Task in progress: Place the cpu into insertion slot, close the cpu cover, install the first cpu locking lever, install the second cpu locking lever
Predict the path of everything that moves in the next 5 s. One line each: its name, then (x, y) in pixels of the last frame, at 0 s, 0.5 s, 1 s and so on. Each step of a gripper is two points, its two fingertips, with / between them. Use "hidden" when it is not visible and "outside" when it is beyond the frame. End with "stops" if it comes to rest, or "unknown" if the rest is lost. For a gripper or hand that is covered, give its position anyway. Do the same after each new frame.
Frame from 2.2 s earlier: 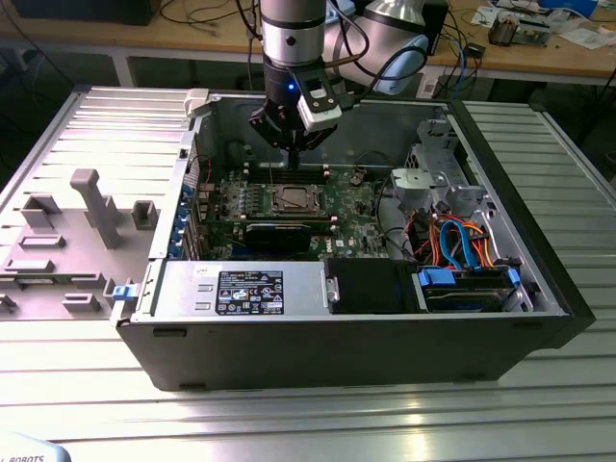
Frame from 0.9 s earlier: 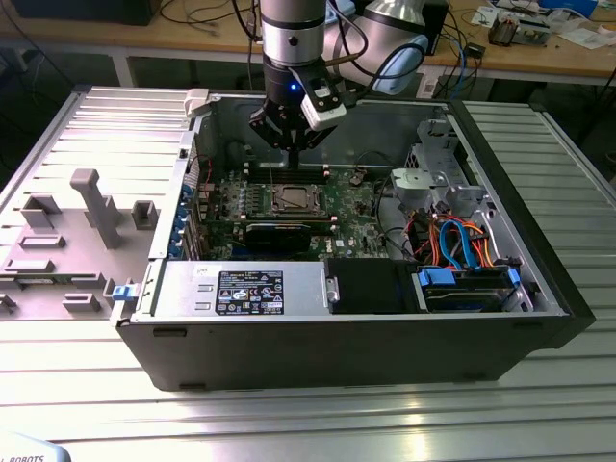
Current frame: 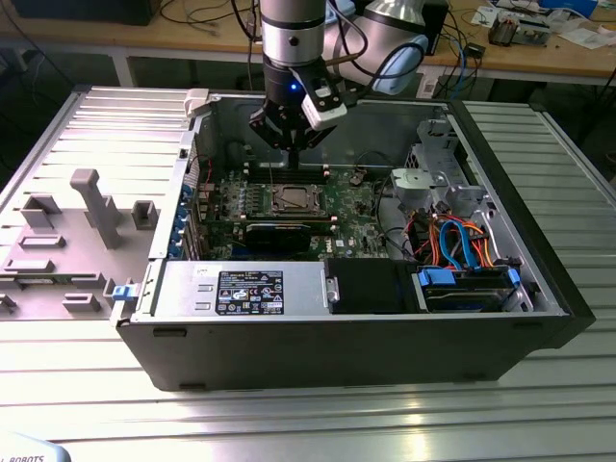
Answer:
gripper: (294, 167)/(294, 167) (289, 167)/(289, 167) (277, 167)/(277, 167) (276, 167)/(276, 167) (275, 167)/(275, 167) (275, 167)/(275, 167) (270, 167)/(269, 167) (263, 166)/(263, 167) (263, 163)/(263, 163) stops

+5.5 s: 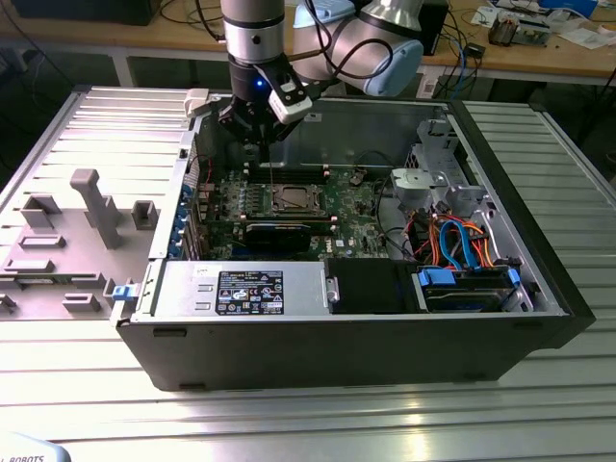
thin metal CPU locking lever: (271, 173) (276, 174) (280, 174) (284, 175) (289, 175) stops

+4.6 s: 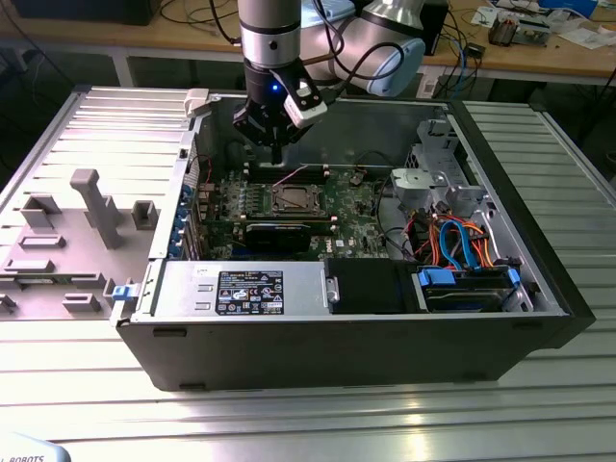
gripper: (277, 162)/(277, 162) (277, 162)/(277, 162) (277, 163)/(277, 163) (279, 166)/(278, 166) (283, 169)/(283, 169) (288, 171)/(288, 171) stops

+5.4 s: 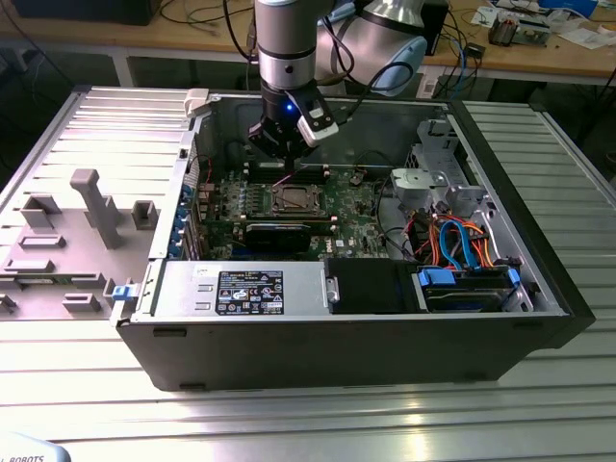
gripper: (290, 173)/(289, 173) (290, 173)/(290, 173) (291, 173)/(290, 173) (293, 173)/(293, 174) (296, 175)/(296, 175) (299, 178)/(299, 178) (302, 180)/(302, 180) stops

